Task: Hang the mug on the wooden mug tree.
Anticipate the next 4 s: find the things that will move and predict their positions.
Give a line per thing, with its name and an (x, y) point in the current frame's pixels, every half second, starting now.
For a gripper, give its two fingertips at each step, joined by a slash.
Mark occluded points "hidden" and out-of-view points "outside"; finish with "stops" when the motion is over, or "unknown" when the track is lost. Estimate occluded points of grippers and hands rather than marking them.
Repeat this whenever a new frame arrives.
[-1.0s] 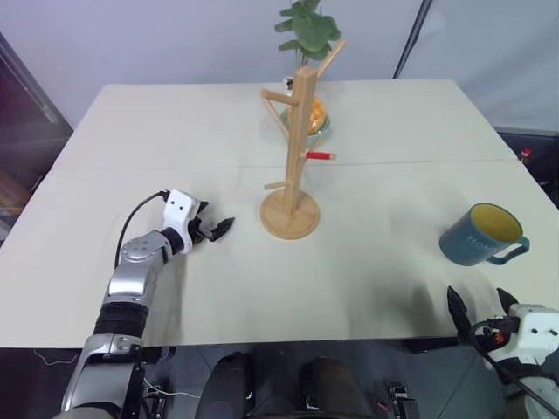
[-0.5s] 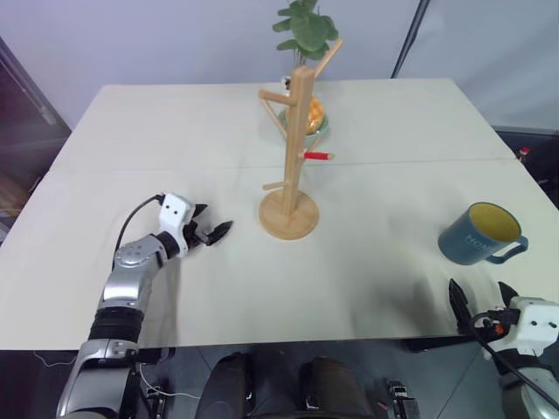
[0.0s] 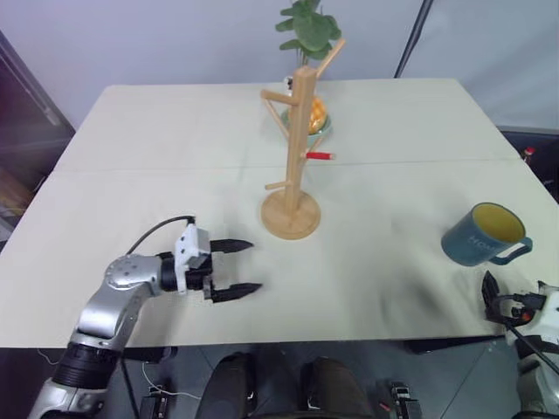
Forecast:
blue mug with yellow interior: (482, 234) (482, 234) (461, 235) (435, 235) (358, 209) (331, 186) (312, 179) (306, 184) (308, 187)
left gripper: (263, 285)/(254, 244) (286, 305)/(281, 257) (285, 292)/(277, 246) (283, 277)/(272, 234) (268, 255)/(255, 216) (259, 237)/(241, 201) (255, 236)/(236, 202) (253, 236)/(234, 202) (208, 211)/(179, 197)
right gripper: (487, 271)/(539, 281) (497, 259)/(549, 271) (482, 245)/(517, 251) (462, 231)/(476, 229) (380, 182)/(385, 175) (349, 158)/(355, 151) (328, 153)/(333, 145) (319, 157)/(335, 122) (370, 194)/(396, 173)

